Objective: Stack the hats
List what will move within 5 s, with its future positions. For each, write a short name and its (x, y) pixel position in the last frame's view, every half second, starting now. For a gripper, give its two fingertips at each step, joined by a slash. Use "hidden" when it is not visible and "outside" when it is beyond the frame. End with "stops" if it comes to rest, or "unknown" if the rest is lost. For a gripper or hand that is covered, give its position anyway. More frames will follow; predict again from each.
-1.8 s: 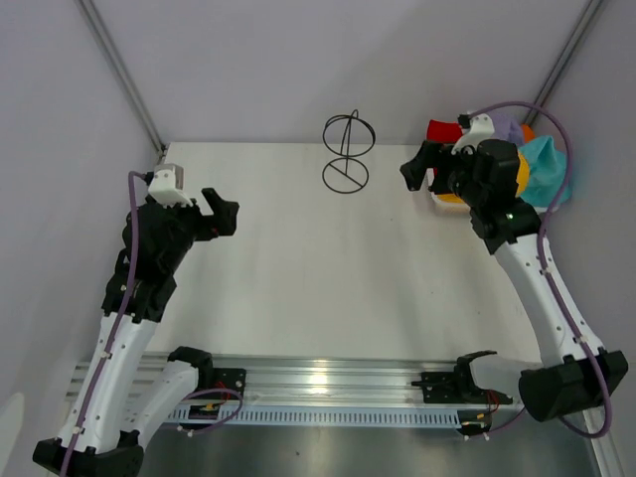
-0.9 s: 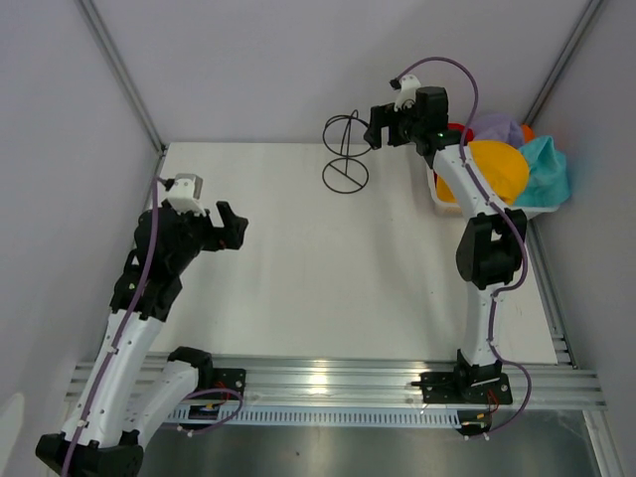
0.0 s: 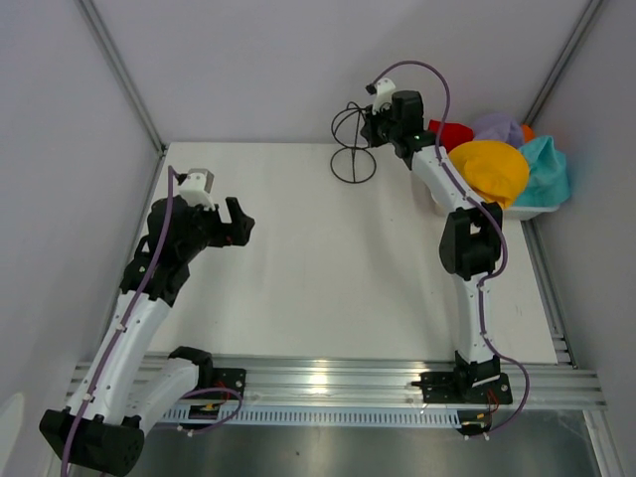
black wire hat stand: (355, 142) (371, 203) (417, 233) (459, 261) (459, 270) stops
yellow bucket hat: (482, 174) (482, 174) (482, 174) (482, 174) (482, 174) (482, 174) (482, 174) (482, 174) (481, 151) (479, 135) (476, 158)
robot's left gripper: (218, 218)/(252, 220) (218, 214)/(252, 217) (227, 217)/(261, 224) (230, 218)/(263, 225) (231, 218)/(263, 225) (235, 211)/(267, 217) (260, 210)/(291, 217) (256, 211)/(288, 217) (258, 206)/(290, 213) (305, 178)/(335, 191) (340, 160)/(368, 173)
robot's right gripper: (363, 133)/(363, 133) (383, 188)/(383, 188) (448, 236)/(448, 236) (470, 254)/(470, 254) (448, 249)/(490, 255) (476, 145)/(522, 154) (469, 180)/(506, 179) (469, 185)/(501, 180) (488, 172)/(488, 172) (516, 114)/(516, 114) (511, 176)/(511, 176)

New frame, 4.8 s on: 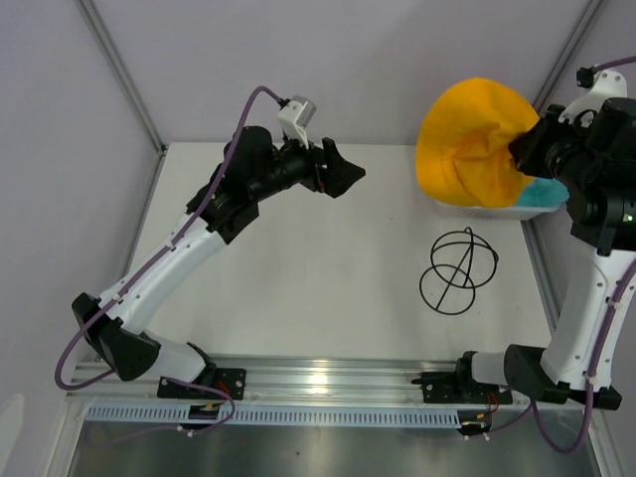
yellow bucket hat: (477, 143) (474, 188) (470, 233) (468, 263) (467, 265) (459, 268) (451, 267) stops
robot's left gripper: (336, 157)/(364, 170) (345, 169)/(372, 184) (367, 185)/(394, 196) (369, 219)/(396, 224) (365, 215)/(392, 222) (367, 220)/(394, 225) (368, 222)/(395, 226) (366, 252)/(390, 240) (376, 241)/(402, 240) (338, 210)/(367, 217) (318, 208)/(348, 214)
robot's right gripper: (514, 143)/(514, 143) (501, 213)/(501, 213) (476, 227)/(514, 245) (512, 232)/(542, 262) (507, 250)/(511, 256) (505, 280)/(505, 280) (496, 277)/(503, 291) (525, 222)/(546, 256) (517, 159)/(544, 185) (521, 141)/(551, 161) (523, 154)/(534, 160)

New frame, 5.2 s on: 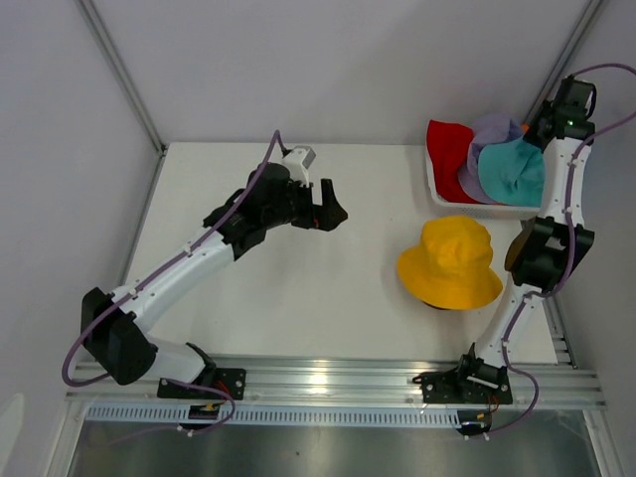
teal bucket hat: (522, 172) (521, 112) (500, 184) (489, 207) (483, 222) (477, 237) (465, 241) (459, 245) (458, 245) (447, 255) (447, 261)
robot's left gripper: (315, 209)/(345, 214) (312, 215)/(341, 222) (309, 213)/(337, 223) (310, 215)/(337, 224) (323, 217)/(351, 226) (325, 218)/(353, 227) (343, 216)/(369, 223) (404, 224)/(422, 220) (417, 223)/(417, 223) (401, 247)/(401, 247) (408, 256)/(408, 256)
robot's right gripper: (534, 140)/(534, 140) (550, 97)/(550, 97) (529, 136)/(529, 136) (496, 195)/(496, 195) (509, 168)/(509, 168) (500, 206)/(500, 206) (480, 204)/(480, 204) (474, 201)/(474, 201) (469, 193)/(503, 208) (508, 211)/(534, 240) (491, 238)/(508, 266)

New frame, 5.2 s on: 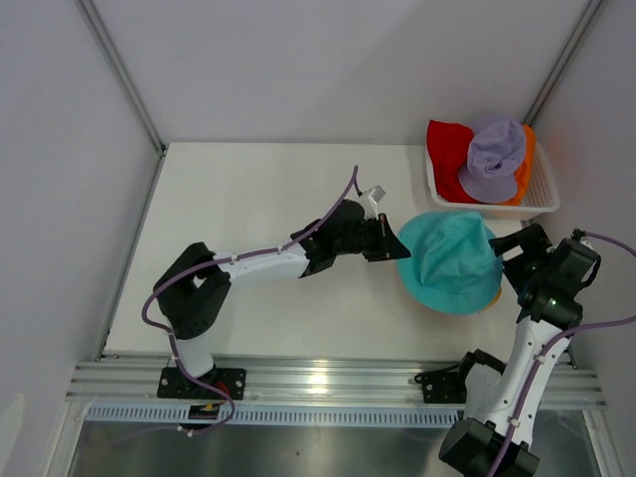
robot's right gripper: (491, 241)/(508, 270) (498, 240)/(512, 270) (492, 238)/(499, 265) (492, 247)/(492, 247) (494, 253)/(494, 253) (489, 247)/(495, 263) (501, 234)/(511, 261) (488, 256)/(491, 276) (486, 240)/(485, 262) (486, 246)/(486, 246) (486, 244)/(486, 244)

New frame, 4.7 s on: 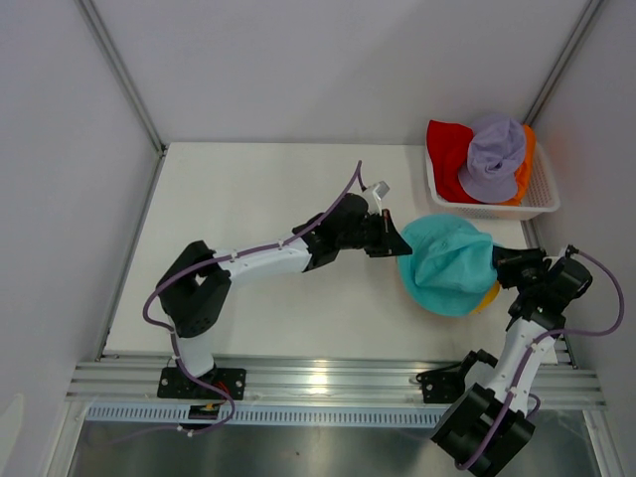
yellow bucket hat: (451, 269) (448, 271) (447, 273) (446, 283) (436, 284) (434, 272) (433, 272) (429, 277) (427, 287) (425, 297) (425, 297)
teal bucket hat: (449, 263) (449, 264) (449, 265) (447, 275) (433, 279) (434, 269) (435, 269) (431, 275) (428, 285) (426, 295) (426, 295)
robot's left gripper: (410, 250)/(410, 250) (407, 250)/(407, 250) (410, 247)/(410, 247) (405, 268)/(405, 268) (390, 283)/(398, 284) (376, 276)/(392, 279) (371, 262)/(387, 264) (391, 258)/(392, 258) (393, 280)/(393, 280) (372, 280)/(382, 283) (373, 265)/(386, 268)
robot's right gripper: (487, 247)/(487, 247) (488, 242)/(490, 247) (496, 248)/(496, 248) (483, 264)/(483, 264) (476, 261)/(485, 284) (491, 228)/(506, 254) (484, 246)/(496, 268) (472, 272)/(479, 287) (462, 227)/(472, 243) (414, 212)/(424, 223) (403, 160)/(417, 171)

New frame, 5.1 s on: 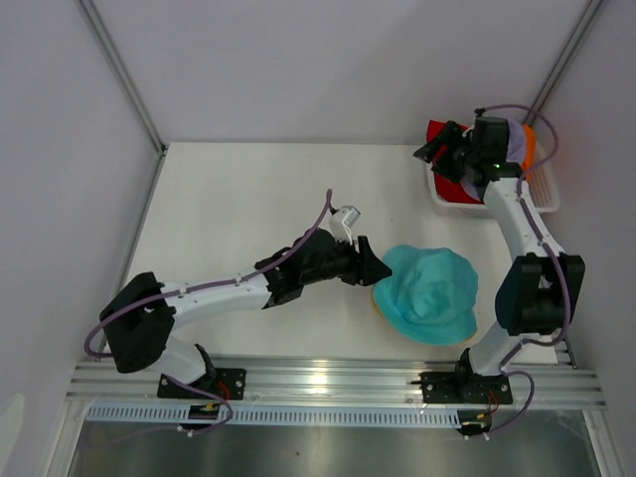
yellow bucket hat: (425, 297) (428, 296) (395, 271) (377, 262) (374, 261) (371, 261) (369, 263) (366, 266) (363, 270) (360, 274) (360, 275)
teal bucket hat: (426, 295) (430, 294) (400, 268) (380, 258) (377, 257) (376, 257) (374, 258) (375, 260) stops
robot's left gripper: (378, 267)/(391, 271) (393, 272)/(393, 272) (357, 255)/(357, 255) (332, 260)/(332, 260) (335, 264)/(335, 264) (306, 232)/(341, 239) (370, 208)/(399, 234) (378, 232)/(389, 239) (375, 235)/(384, 239) (371, 238)/(377, 240) (369, 238)/(374, 238)
robot's right gripper: (417, 154)/(433, 167) (467, 195)/(488, 215) (460, 219)/(480, 239) (432, 244)/(444, 258) (422, 258)/(425, 262) (422, 262)/(422, 262) (423, 260)/(423, 260) (423, 264)/(423, 264) (419, 274)/(419, 274) (444, 245)/(460, 264) (419, 274)/(425, 289)

